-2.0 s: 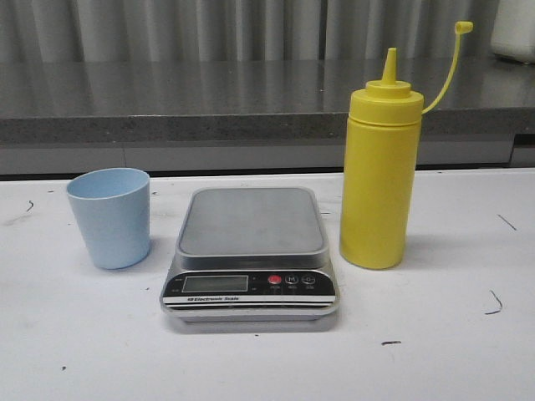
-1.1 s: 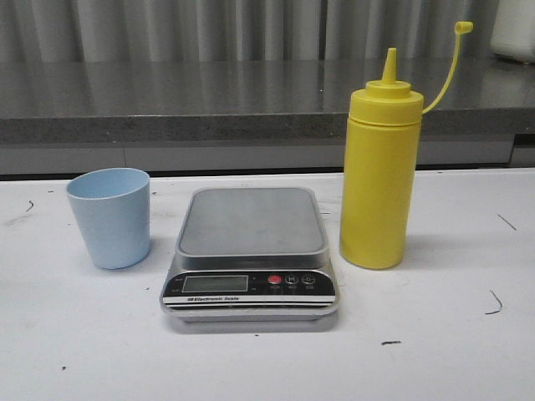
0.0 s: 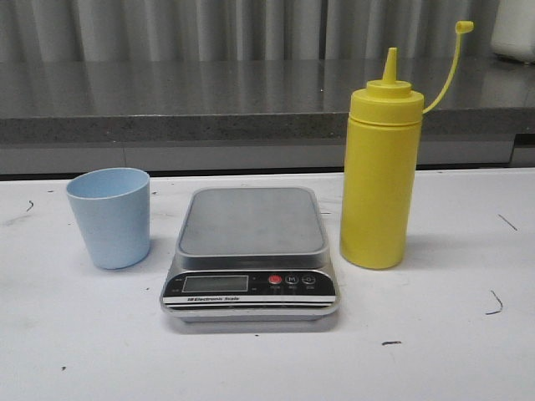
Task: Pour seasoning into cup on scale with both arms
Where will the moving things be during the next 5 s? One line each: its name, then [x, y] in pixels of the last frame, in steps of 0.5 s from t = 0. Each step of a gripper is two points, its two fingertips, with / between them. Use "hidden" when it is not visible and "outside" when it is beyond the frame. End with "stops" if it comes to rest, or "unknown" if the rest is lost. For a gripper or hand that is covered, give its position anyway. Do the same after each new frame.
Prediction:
light blue cup: [110, 217] [110, 217] [110, 217] [110, 217] [110, 217] [110, 217] [109, 217] [105, 216] [112, 162] [218, 82] [238, 159]
robot's left gripper: outside outside outside outside outside outside/[18, 118] [52, 192]/[96, 197] [78, 213]/[89, 215] [89, 151]/[92, 151] [199, 81]/[202, 81] [218, 157]/[221, 157]

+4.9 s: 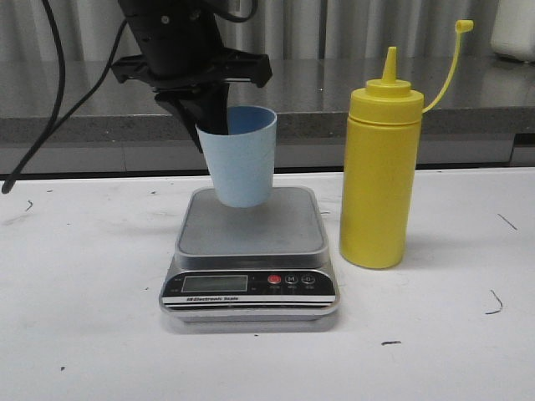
light blue cup: [238, 155] [237, 172] stops
robot's left gripper: [218, 151]/[221, 151] [209, 171]/[232, 174] [179, 93]/[219, 95] outside outside stops
robot's right gripper: outside outside outside outside outside outside outside outside outside [407, 186]/[466, 166] [358, 192]/[414, 176]

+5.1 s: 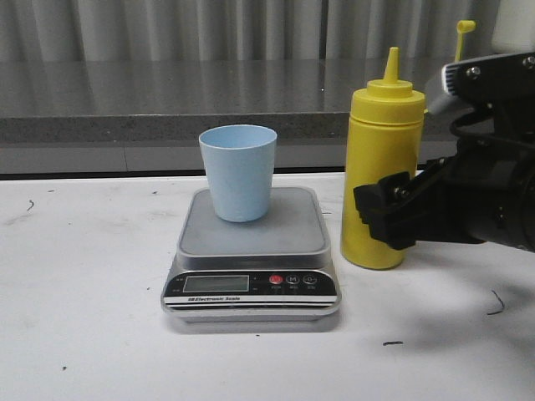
yellow squeeze bottle: [380, 172] [381, 172] [380, 160] [371, 114] [362, 69] [358, 50] [354, 37] [360, 59] [384, 108] [392, 121] [400, 135]
robot's right gripper: [356, 197]/[411, 180] [334, 188]/[386, 178] [332, 172]/[377, 164] [343, 96]/[386, 77] [338, 111]/[359, 79] [373, 115]/[366, 72] [358, 50]/[336, 6] [347, 99]/[348, 54] [360, 118]/[397, 88] [366, 132]/[409, 117] [361, 161]/[399, 150]

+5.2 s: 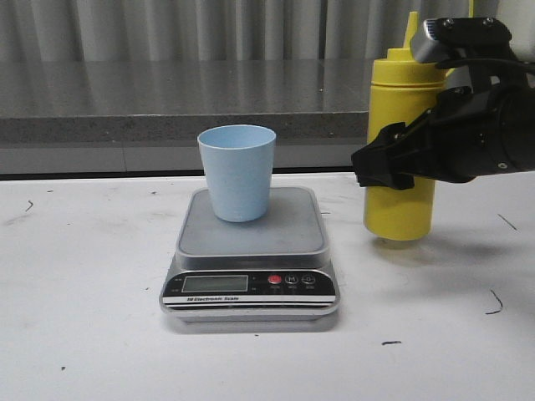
yellow squeeze bottle: [404, 140] [396, 149] [398, 161] stops
robot's right gripper: [352, 160]/[390, 151] [345, 179]/[382, 168] [347, 174]/[387, 164] [366, 197]/[411, 185] [440, 206]/[497, 191] outside outside stops

